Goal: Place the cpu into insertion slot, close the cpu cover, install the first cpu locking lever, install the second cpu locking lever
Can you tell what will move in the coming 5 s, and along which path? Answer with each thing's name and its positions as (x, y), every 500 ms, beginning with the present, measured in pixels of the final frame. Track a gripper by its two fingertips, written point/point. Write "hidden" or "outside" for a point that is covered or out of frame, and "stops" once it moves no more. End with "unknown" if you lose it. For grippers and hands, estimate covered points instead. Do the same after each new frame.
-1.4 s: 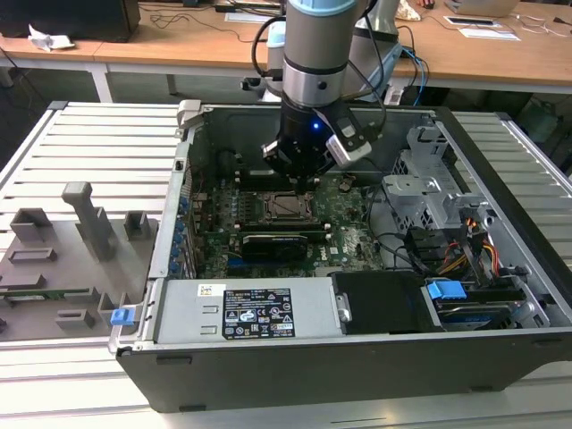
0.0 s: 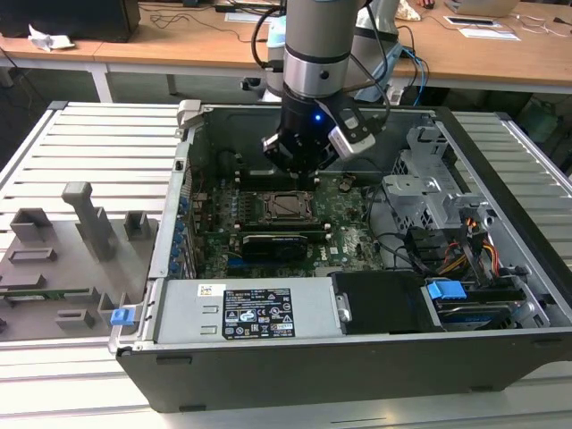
gripper: (301, 189)/(301, 189) (302, 192)/(302, 192) (302, 196)/(301, 196) (301, 200)/(301, 200) (301, 201)/(301, 201) (301, 202)/(301, 202) (301, 204)/(301, 204) (300, 208)/(300, 208) (293, 209)/(293, 209) stops

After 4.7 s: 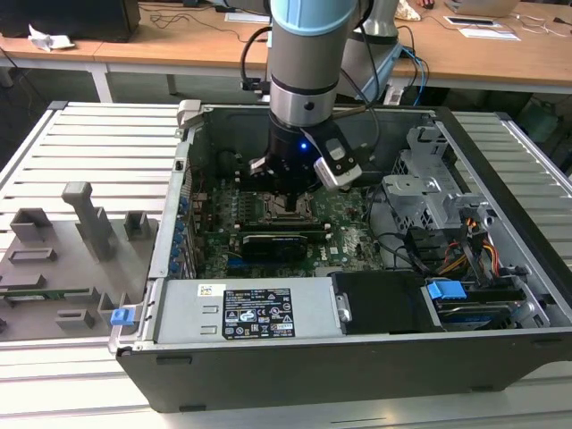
gripper: (291, 209)/(291, 210) (288, 210)/(288, 210) (285, 212)/(285, 212) (283, 212)/(283, 212) (281, 214)/(281, 214) (277, 219)/(277, 219) (272, 221)/(272, 221) (269, 222)/(269, 222) stops

